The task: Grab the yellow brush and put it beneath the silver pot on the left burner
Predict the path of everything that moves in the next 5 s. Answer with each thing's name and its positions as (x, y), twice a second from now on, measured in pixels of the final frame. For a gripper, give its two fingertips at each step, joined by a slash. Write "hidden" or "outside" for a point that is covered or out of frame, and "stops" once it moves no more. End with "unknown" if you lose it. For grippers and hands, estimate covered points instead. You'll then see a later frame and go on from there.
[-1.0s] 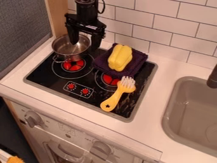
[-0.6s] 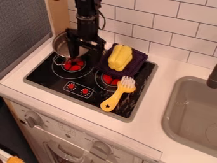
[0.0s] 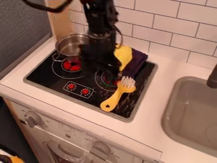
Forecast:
yellow brush: (119, 93) (119, 92) (119, 87) (117, 84) (118, 84) (118, 84) (118, 85) (119, 86) (121, 86) (83, 77) (41, 69)
black robot gripper: (86, 77)/(111, 84) (107, 88)/(130, 101) (112, 93)/(131, 105) (109, 92)/(127, 100) (111, 85)/(128, 95) (113, 79)/(130, 90) (112, 81)/(128, 90) (112, 88)/(125, 95) (116, 90)/(123, 96) (77, 79)/(86, 83) (34, 71)/(43, 76)

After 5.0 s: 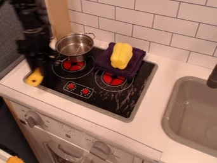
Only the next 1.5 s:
yellow brush: (41, 69) (41, 71) (41, 73) (41, 75)
black robot gripper: (34, 71)/(43, 76) (36, 71)/(48, 76) (37, 70)/(52, 77) (39, 69)/(56, 77)

